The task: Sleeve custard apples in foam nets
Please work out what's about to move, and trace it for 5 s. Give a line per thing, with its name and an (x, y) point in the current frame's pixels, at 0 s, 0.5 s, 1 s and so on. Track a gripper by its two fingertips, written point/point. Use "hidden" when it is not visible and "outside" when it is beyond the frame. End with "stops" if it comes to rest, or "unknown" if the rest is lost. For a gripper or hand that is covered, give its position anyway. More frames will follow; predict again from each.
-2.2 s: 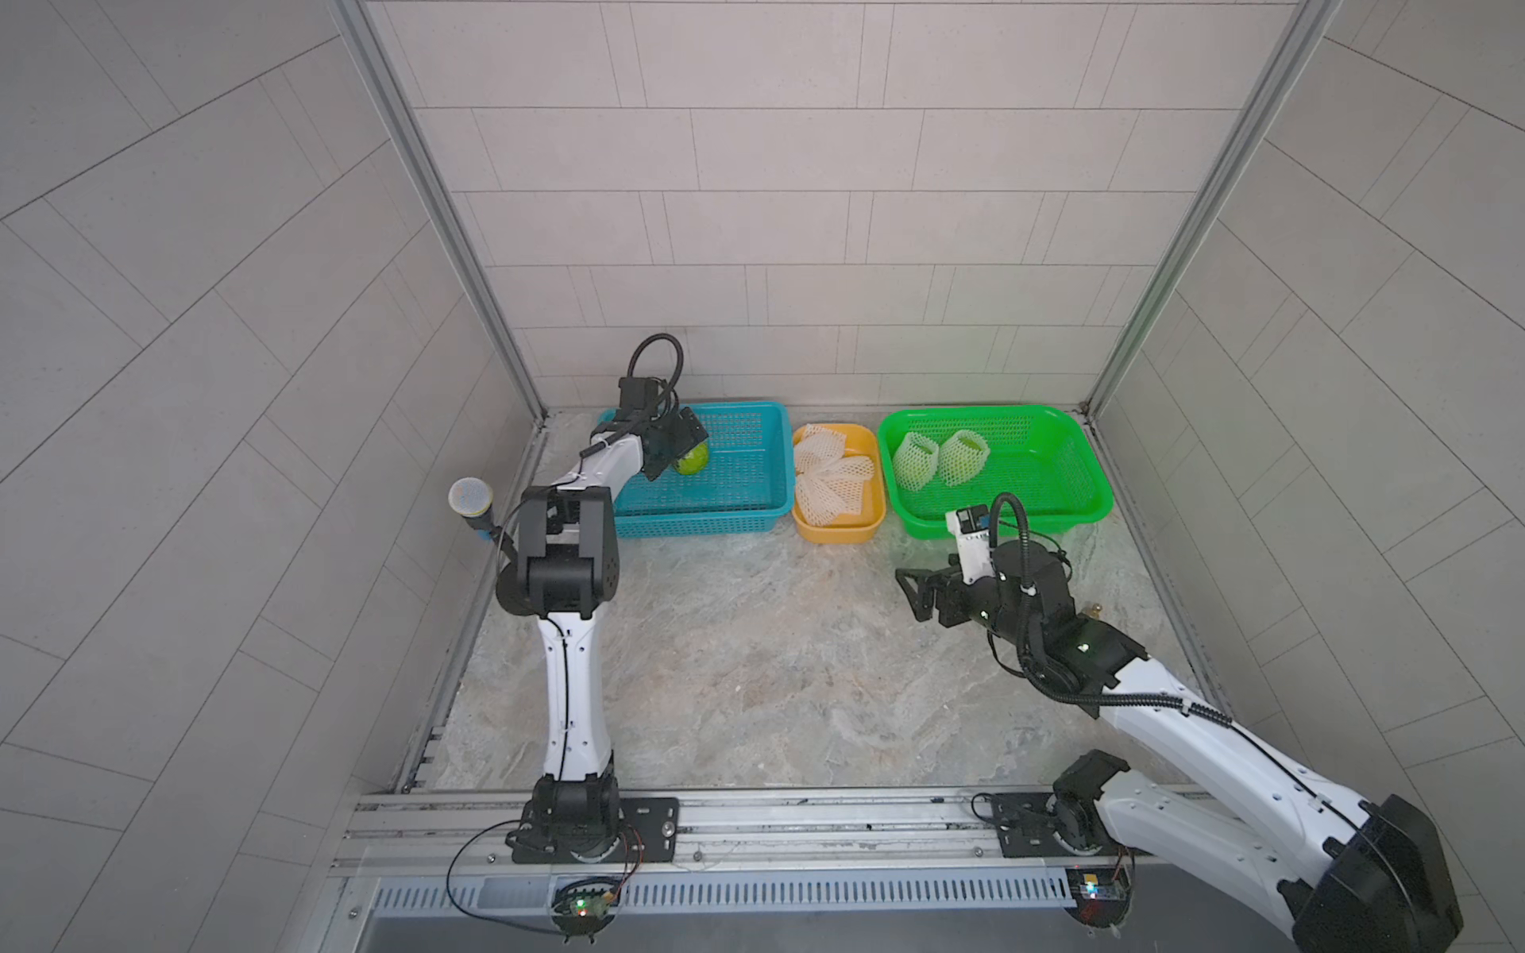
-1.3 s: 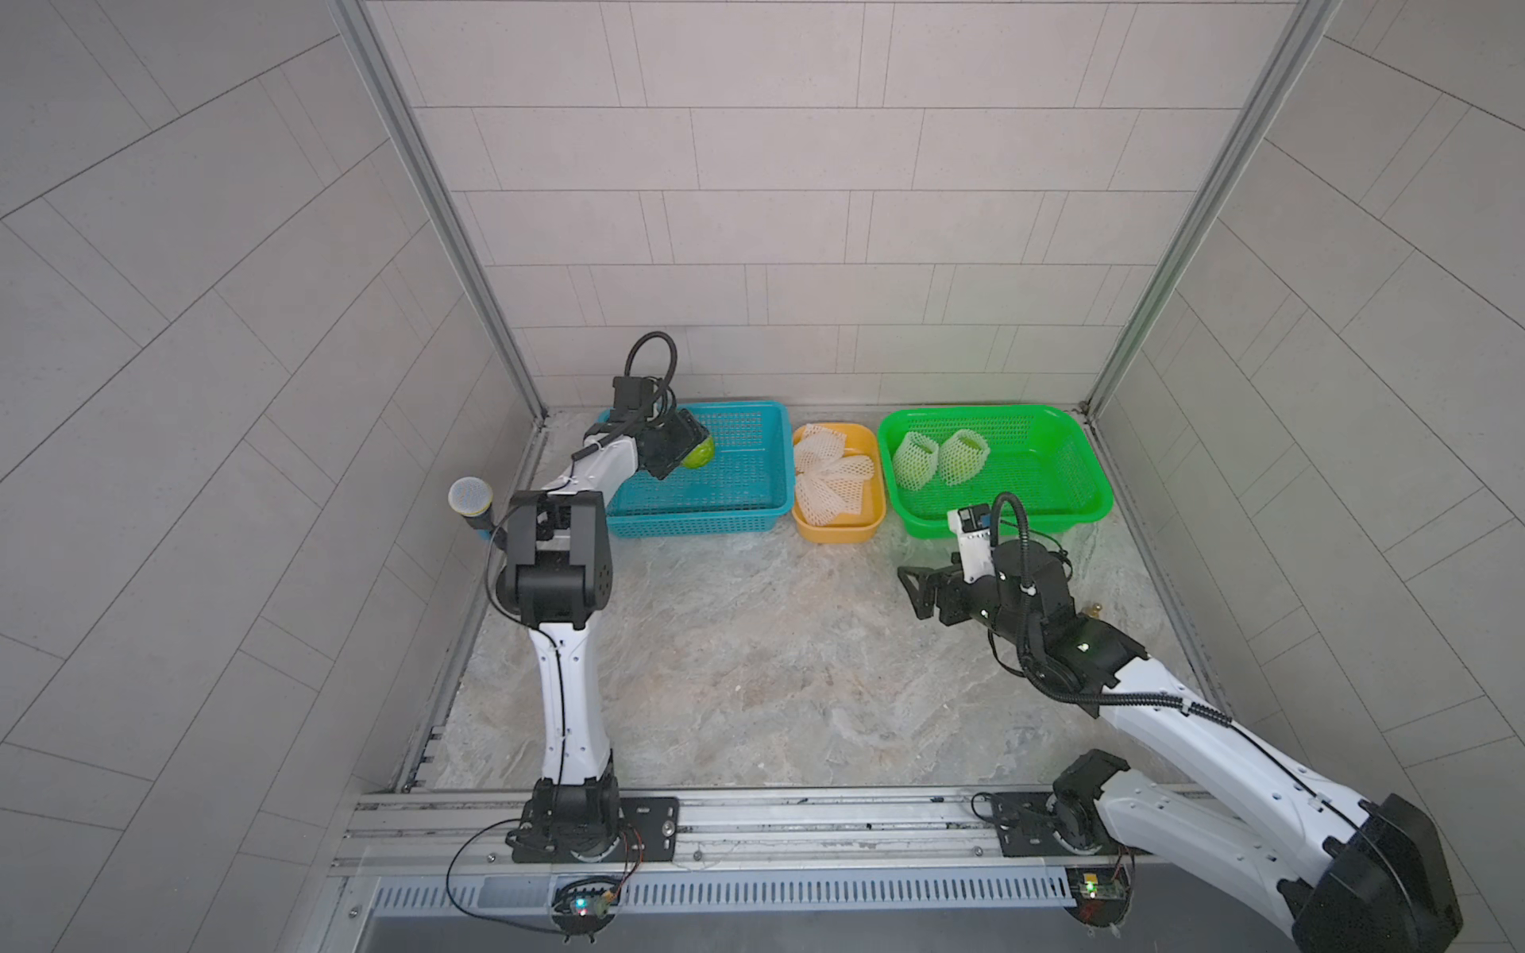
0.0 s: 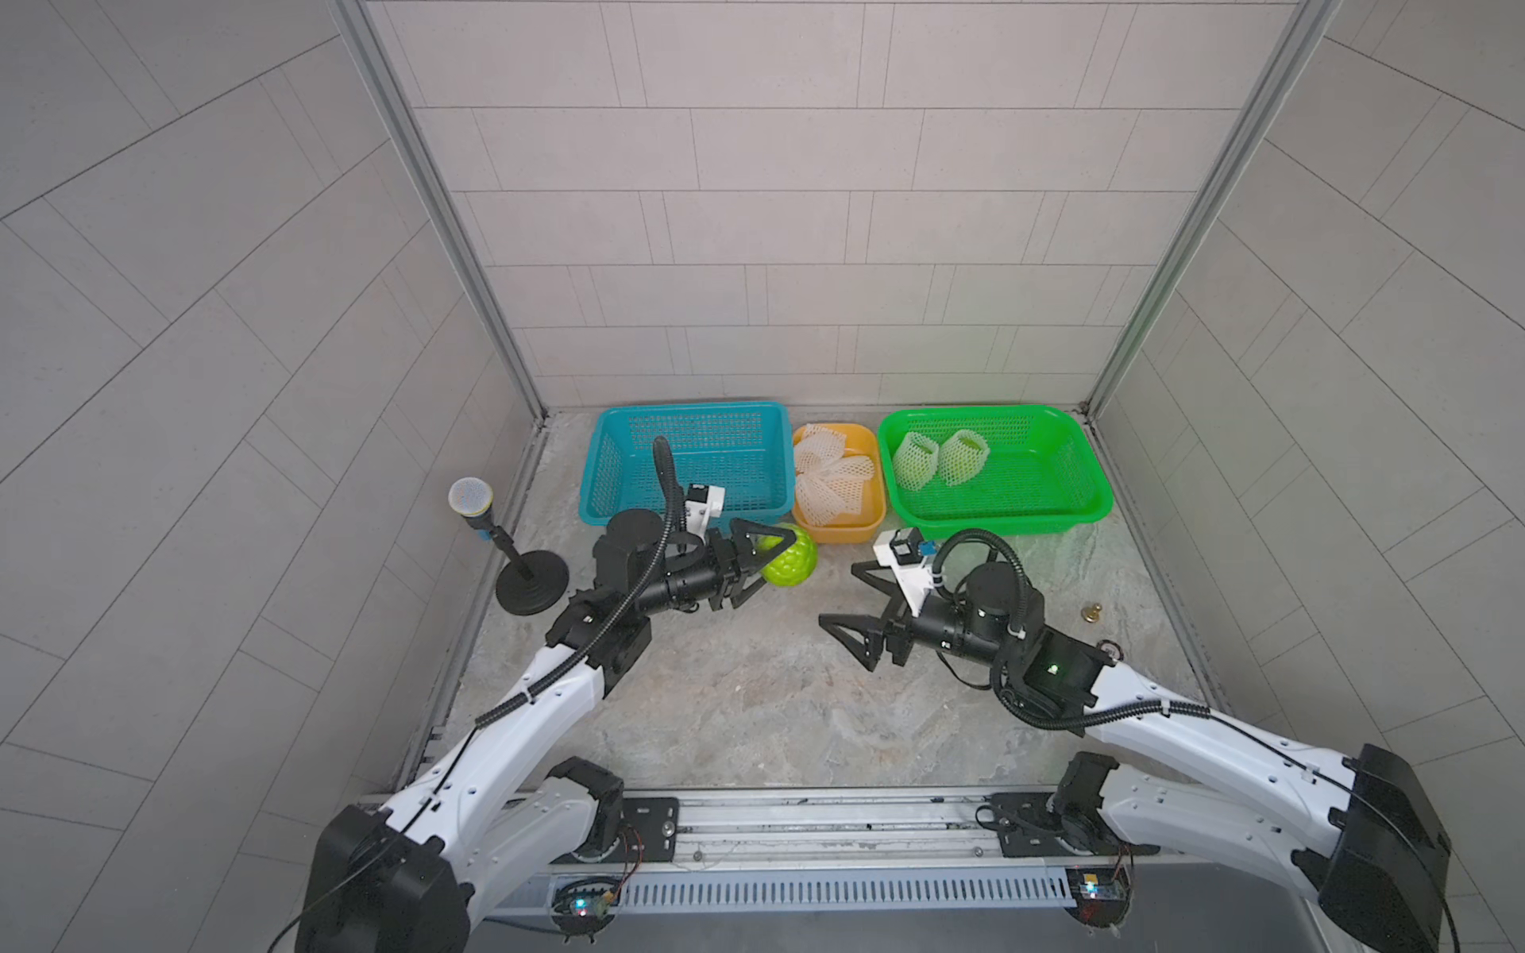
green custard apple: (789, 558) (810, 584) (822, 586) (831, 587) (867, 593) (867, 615) (867, 629) stops
left gripper: (796, 534)/(765, 579) (820, 565)/(784, 608) (829, 567)/(793, 610) (821, 568)/(788, 609) (777, 586)/(754, 610) (767, 600)/(747, 624) stops
right gripper: (851, 567)/(820, 619) (836, 555)/(808, 612) (834, 558)/(801, 610) (847, 563)/(809, 609) (881, 578)/(843, 610) (878, 599)/(843, 624) (871, 608)/(838, 634) (867, 583)/(839, 605) (864, 549)/(842, 566) (856, 496)/(836, 507) (845, 457)/(827, 468)

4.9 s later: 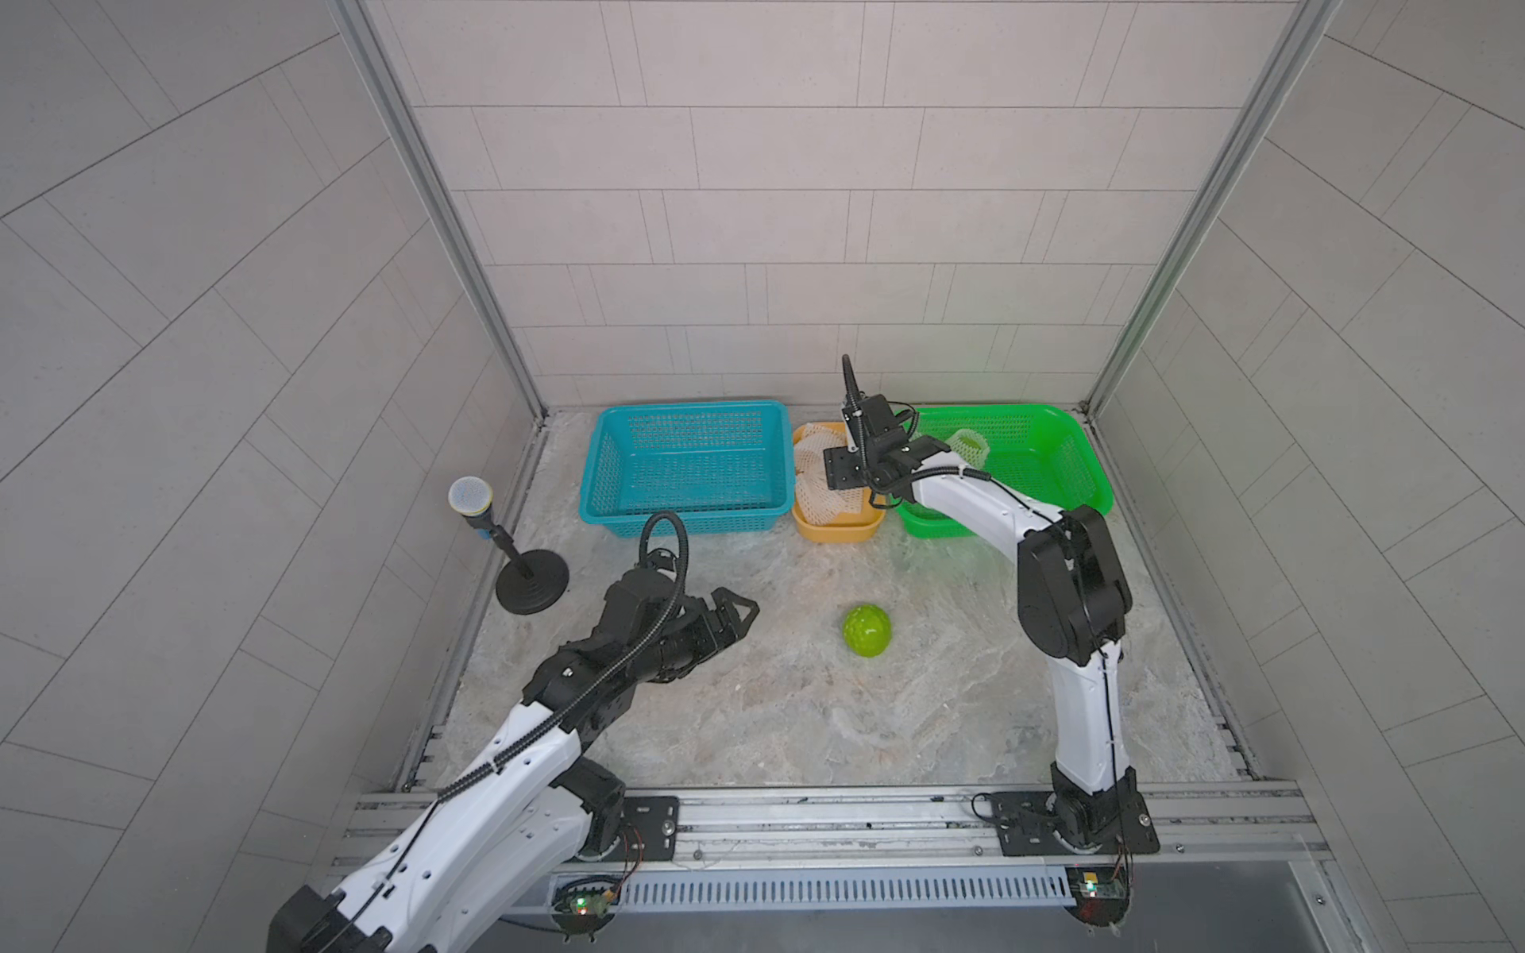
white foam net: (846, 479) (846, 479) (848, 480) (851, 481) (854, 483) (849, 500) (839, 527) (832, 545) (835, 543) (838, 542) (837, 528)
left gripper: (760, 608)/(743, 634) (760, 609)/(743, 635) (761, 603)/(744, 631) (761, 592)/(745, 622) (762, 581)/(746, 613) (771, 561)/(756, 591) (784, 535)/(773, 559) (794, 519)/(785, 539) stops
right gripper: (846, 455)/(827, 467) (843, 464)/(828, 472) (849, 470)/(838, 477) (862, 475)/(853, 482) (874, 479)/(868, 487) (876, 498)/(871, 505) (869, 527)/(864, 534) (867, 543)/(862, 551) (877, 532)/(872, 540) (887, 521)/(882, 529) (886, 522)/(885, 529)

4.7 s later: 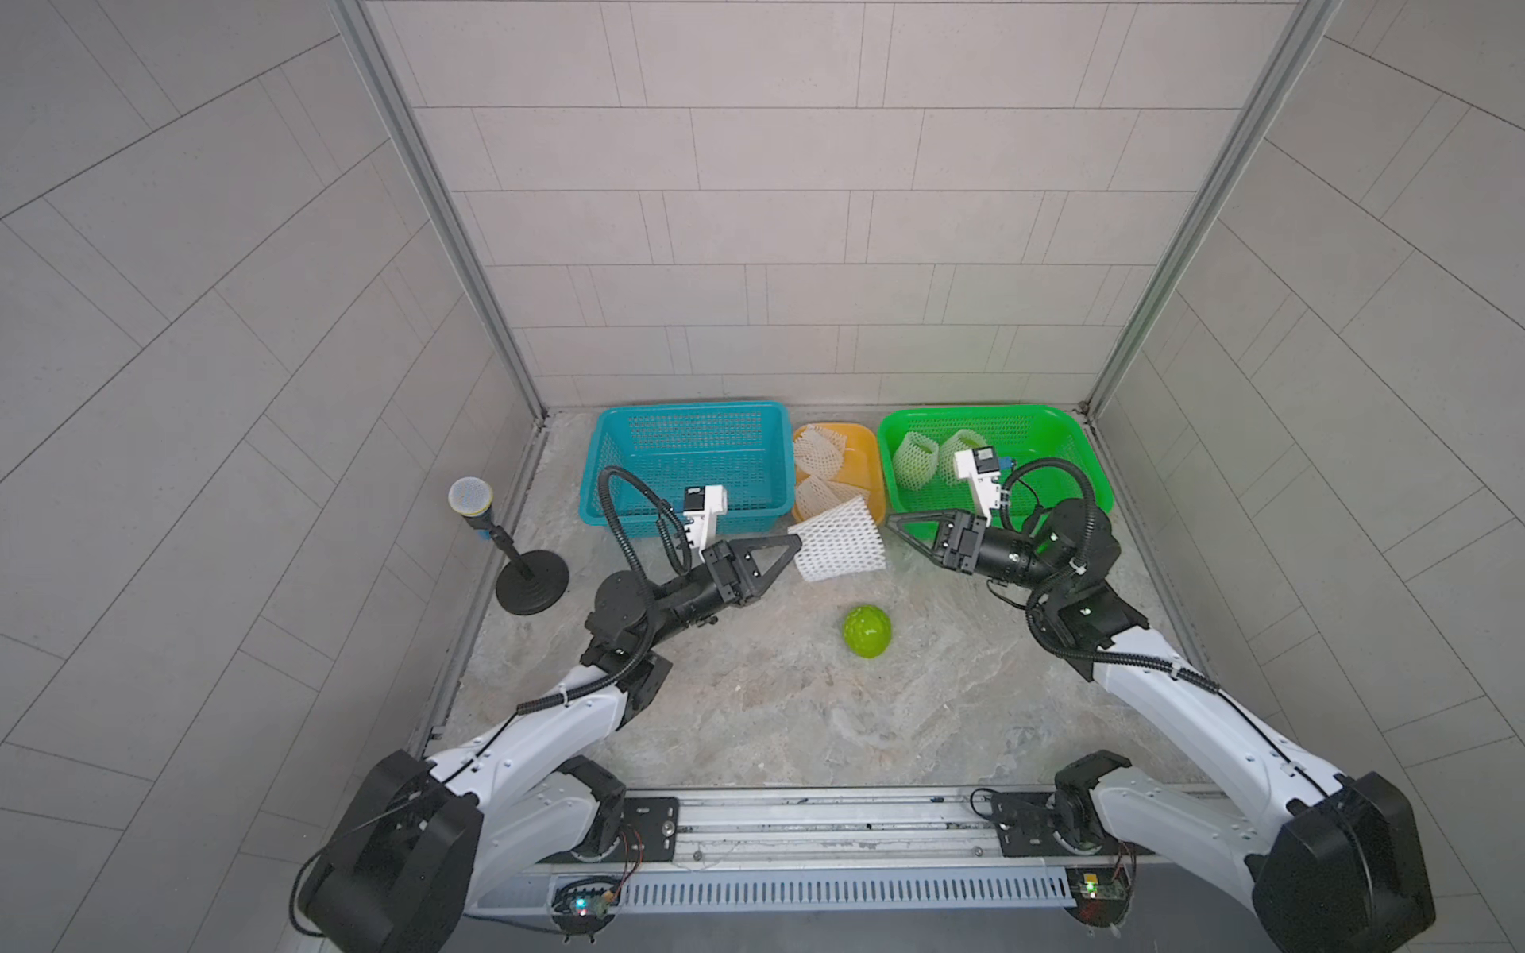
white foam net: (839, 541) (837, 521) (841, 519) (825, 529) (831, 531) (839, 539) (842, 542) (858, 555) (858, 575) (863, 590) (863, 606)
left gripper: (801, 538)/(796, 548) (799, 524)/(795, 534) (808, 524)/(803, 534) (808, 528)/(803, 537) (808, 535)/(803, 544) (808, 541)/(803, 548) (809, 544)/(806, 552) (820, 562)/(817, 569) (826, 578)/(823, 585) (830, 594)/(825, 601) (834, 608)/(830, 615)
right gripper: (891, 517)/(886, 524) (883, 524)/(882, 534) (877, 522)/(867, 558) (841, 529)/(837, 538) (854, 518)/(851, 528) (866, 515)/(864, 525) (873, 520)/(871, 528) (889, 536)/(886, 543) (885, 558)/(884, 565) (891, 571)/(891, 578) (889, 588)/(889, 595)

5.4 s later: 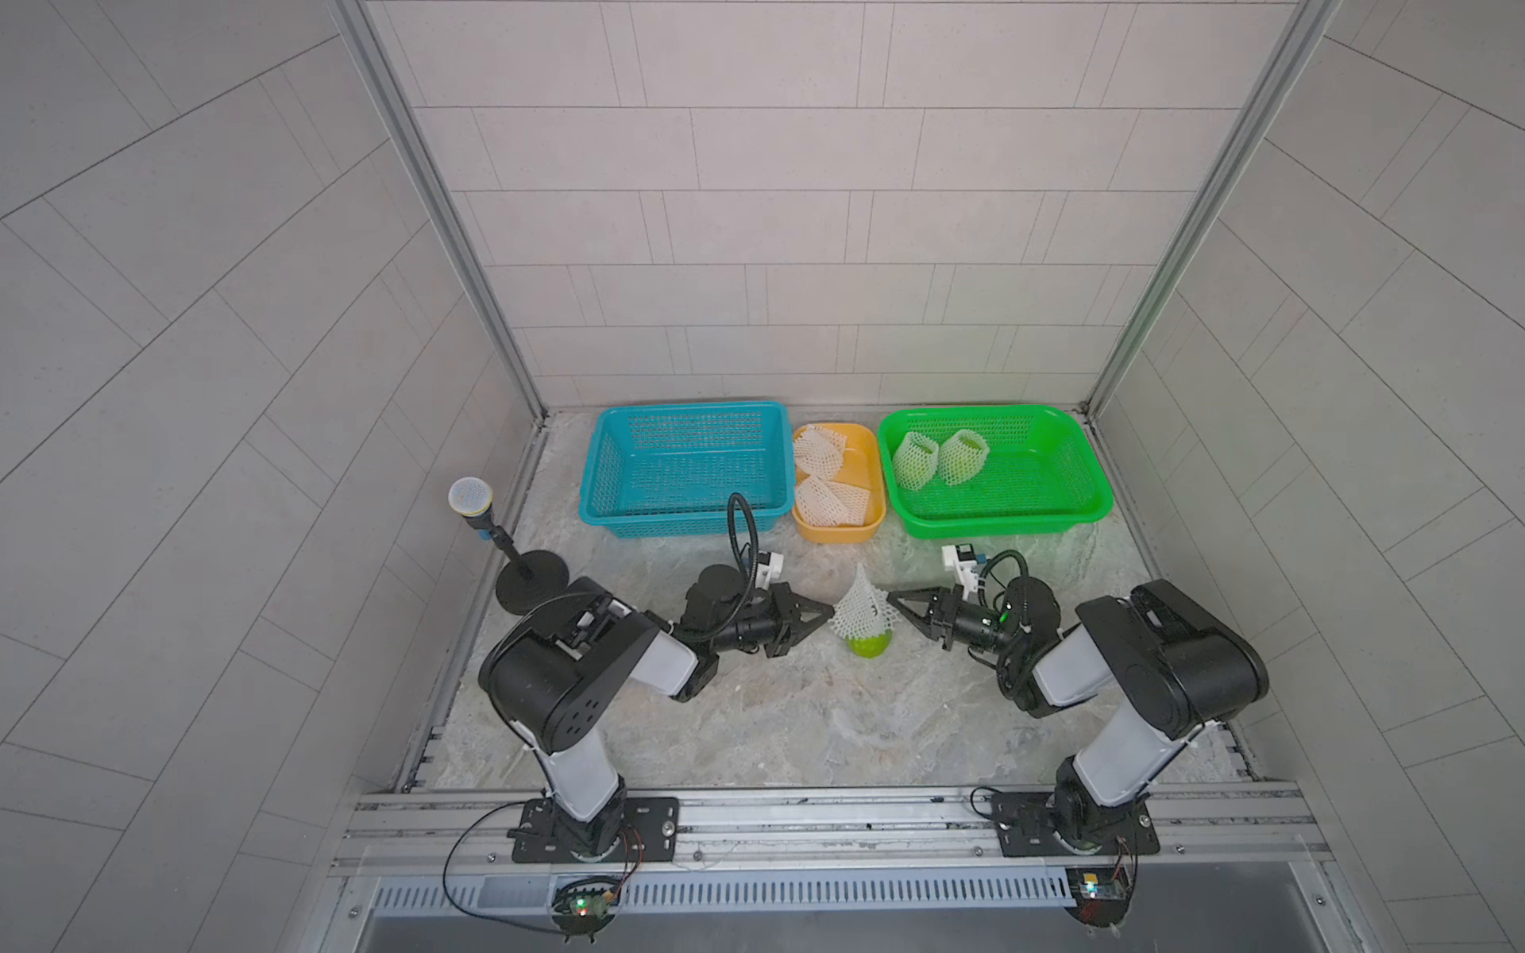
green custard apple: (867, 631) (867, 632) (867, 634) (865, 634) (866, 637) (867, 642) (867, 643) (865, 660) stops
white foam net: (863, 608) (865, 610) (864, 624) (863, 631) (864, 633) (867, 636) (867, 638) (863, 657) stops
left gripper: (836, 608)/(832, 615) (840, 607)/(837, 614) (842, 617)/(838, 624) (836, 626)/(834, 633) (835, 628)/(833, 636) (834, 635)/(832, 642) (832, 634)/(829, 641) (829, 648)/(827, 655) stops
right gripper: (889, 593)/(889, 600) (892, 596)/(891, 603) (893, 608)/(891, 615) (893, 610)/(891, 617) (895, 614)/(893, 622) (898, 621)/(895, 630) (896, 624)/(894, 631) (898, 641)/(893, 650) (893, 648)/(889, 658) (904, 656)/(901, 671) (904, 652)/(899, 665)

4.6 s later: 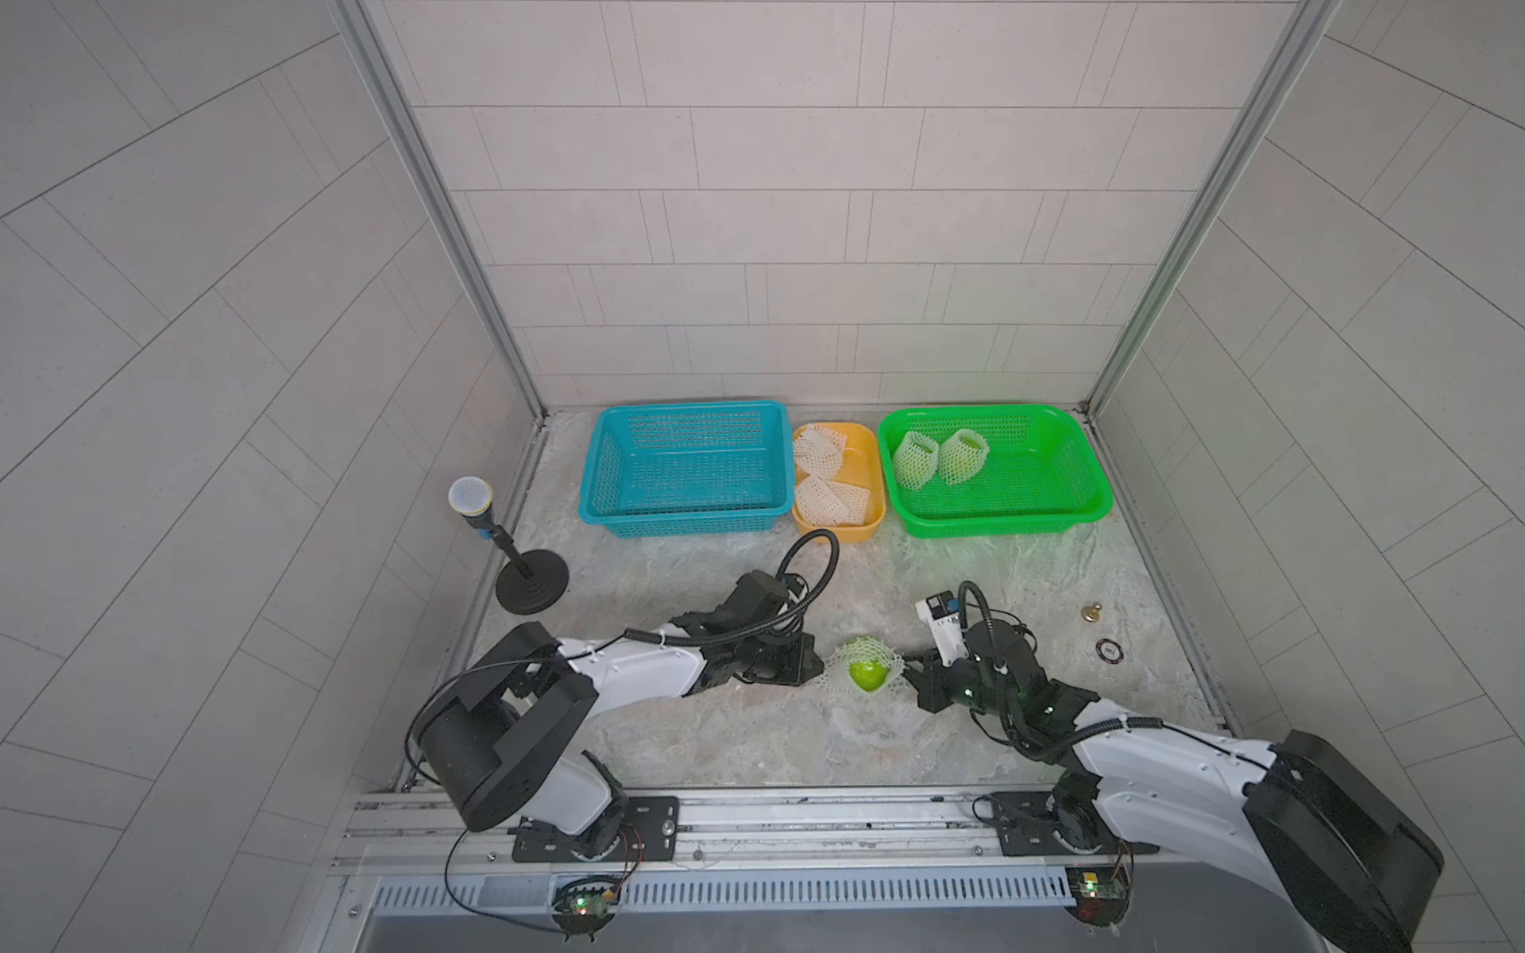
left gripper: (827, 665)/(822, 672) (829, 658)/(824, 665) (829, 658)/(825, 665) (829, 658)/(827, 665) (831, 658)/(827, 667) (832, 663)/(827, 670) (832, 666)/(827, 673) (831, 664)/(825, 674) (819, 648)/(809, 670) (783, 637)/(771, 666) (771, 641)/(759, 669)
right gripper: (906, 658)/(903, 674) (903, 650)/(898, 662) (901, 643)/(898, 655) (899, 650)/(894, 662) (902, 660)/(896, 672) (898, 663)/(892, 677) (897, 660)/(892, 674) (898, 655)/(897, 672) (894, 649)/(907, 689) (867, 669)/(889, 713) (840, 683)/(861, 727)

